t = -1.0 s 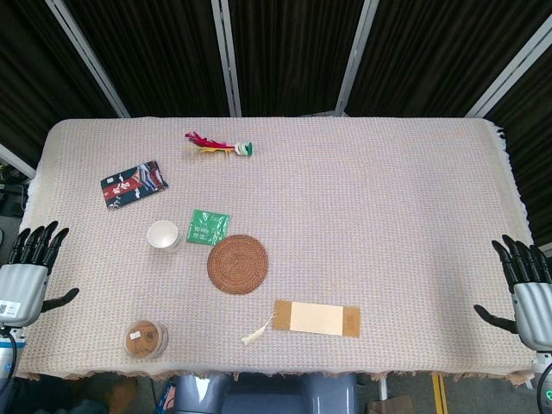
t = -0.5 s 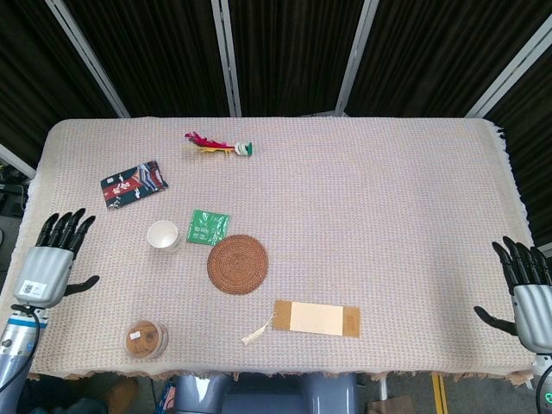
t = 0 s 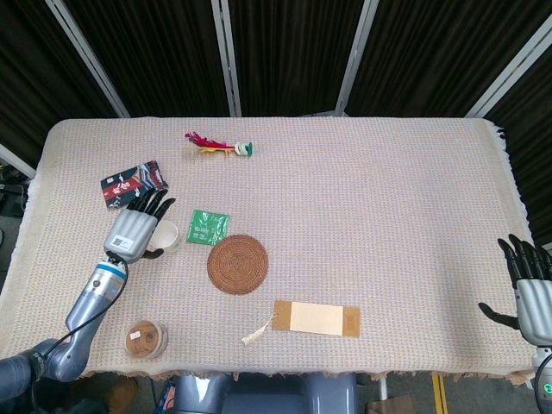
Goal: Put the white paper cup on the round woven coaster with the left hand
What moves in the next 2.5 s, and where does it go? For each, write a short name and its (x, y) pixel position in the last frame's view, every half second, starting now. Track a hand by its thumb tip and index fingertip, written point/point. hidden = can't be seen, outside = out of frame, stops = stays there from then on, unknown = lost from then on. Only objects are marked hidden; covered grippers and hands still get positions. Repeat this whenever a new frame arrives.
white paper cup: (164, 236) (164, 237) (167, 239) (185, 245) (218, 256) (235, 257)
left hand: (163, 250)/(175, 199) (167, 251)/(179, 213) (173, 254)/(181, 224) (190, 259)/(199, 231) (221, 270)/(232, 239) (235, 275)/(254, 233)
right hand: (479, 304)/(499, 239) (484, 301)/(505, 237) (483, 300)/(504, 236) (484, 300)/(506, 235) (487, 300)/(510, 235) (491, 298)/(514, 234)

